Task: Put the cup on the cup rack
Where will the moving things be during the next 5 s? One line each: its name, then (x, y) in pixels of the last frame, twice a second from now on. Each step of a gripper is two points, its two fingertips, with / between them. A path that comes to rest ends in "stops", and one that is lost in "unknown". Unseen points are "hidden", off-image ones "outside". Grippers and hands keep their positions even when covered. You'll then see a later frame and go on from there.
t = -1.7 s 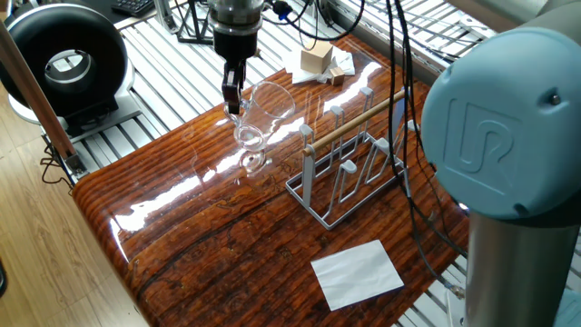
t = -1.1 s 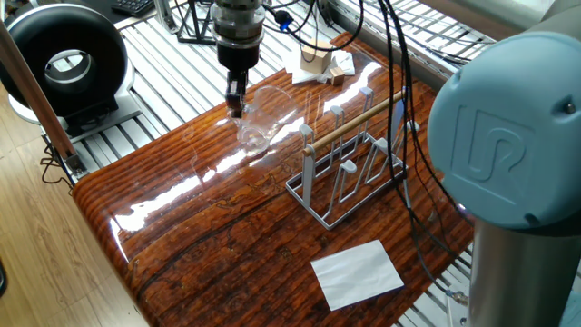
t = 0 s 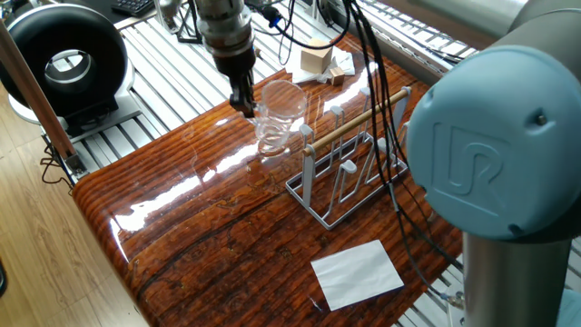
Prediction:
gripper: (250, 114)/(250, 113) (260, 123)/(260, 122) (259, 124)/(259, 123) (255, 129)/(256, 120) (249, 137)/(249, 119) (246, 138)/(246, 119) (242, 137)/(242, 118) (240, 132)/(240, 113) (242, 128)/(242, 108) (243, 126)/(243, 107) (247, 122)/(246, 102)

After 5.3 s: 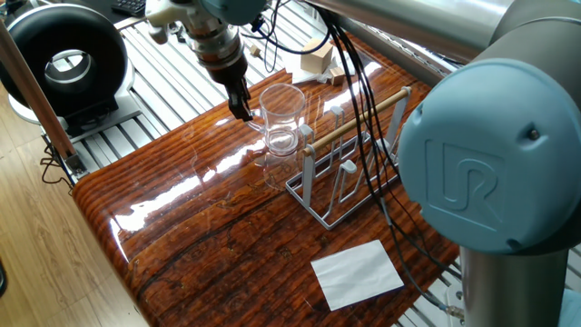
gripper: (248, 120)/(247, 101) (251, 118)/(249, 98) (251, 118)/(249, 98) (252, 111)/(250, 88) (254, 101)/(251, 77) (258, 89)/(253, 64) (260, 83)/(255, 58) (261, 80)/(256, 55) (262, 79)/(256, 54) (260, 74)/(255, 50) (259, 60)/(253, 35)

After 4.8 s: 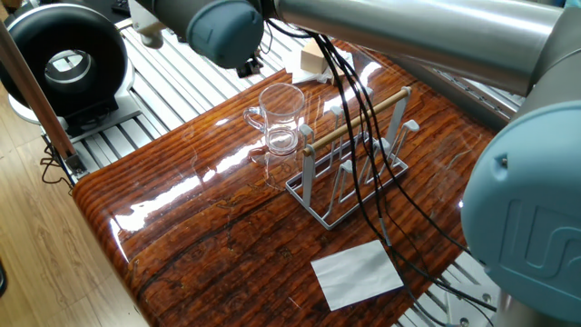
gripper: (259, 70)/(254, 45) (260, 57)/(253, 32) (261, 53)/(254, 27) (248, 72)/(242, 45) (234, 97)/(230, 70) (232, 106)/(228, 80) (235, 109)/(232, 83) (237, 109)/(233, 84) (238, 107)/(234, 84) (237, 102)/(232, 79) (239, 99)/(234, 76)

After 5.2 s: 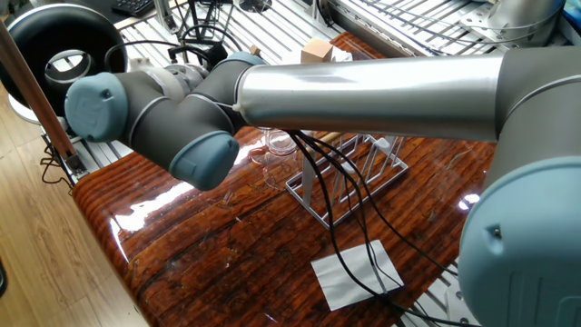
gripper: (241, 98)/(235, 75) (243, 95)/(236, 72) (242, 97)/(236, 74) (239, 107)/(233, 84) (239, 120)/(233, 98) (241, 123)/(235, 102) (245, 124)/(239, 103) (249, 123)/(242, 103) (251, 123)/(244, 103) (254, 122)/(247, 102) (256, 120)/(249, 101)

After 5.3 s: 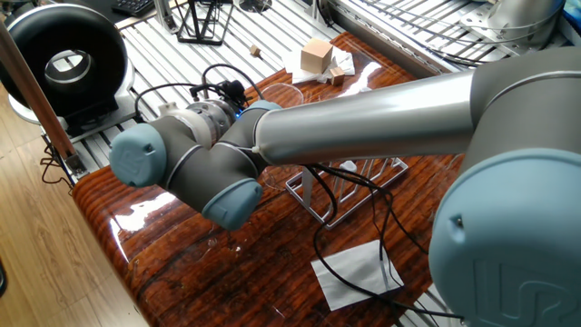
clear glass cup: (281, 118) (281, 118) (280, 119) (278, 120) (275, 120) (272, 120) (268, 123) (262, 131) (256, 143) (246, 163) (232, 186)
gripper: (257, 119)/(250, 100) (257, 116)/(252, 101) (257, 113)/(253, 104) (254, 109)/(254, 108) (250, 105)/(250, 104) (244, 99)/(244, 98) (239, 97)/(239, 96) (236, 114)/(236, 114) (235, 123)/(235, 122) (226, 144)/(226, 143) (214, 169)/(214, 169)

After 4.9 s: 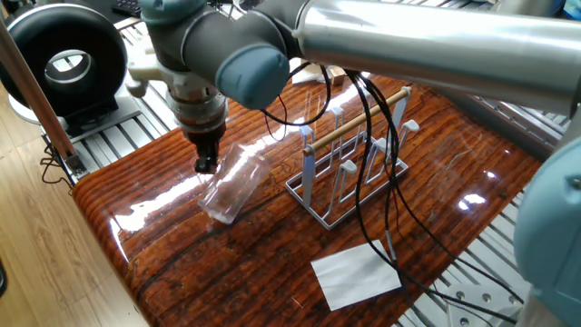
clear glass cup: (234, 183) (225, 198) (217, 208) (211, 219) (208, 224) (206, 223) (203, 217) (196, 213) (183, 199) (172, 179) (173, 171)
gripper: (216, 163)/(217, 163) (207, 180)/(208, 180) (204, 190)/(204, 190) (196, 203)/(197, 203) (198, 209)/(198, 208) (197, 206)/(198, 206) (195, 196)/(195, 196) (192, 195)/(192, 195) (177, 189)/(177, 189) (163, 168)/(163, 168) (169, 156)/(169, 156)

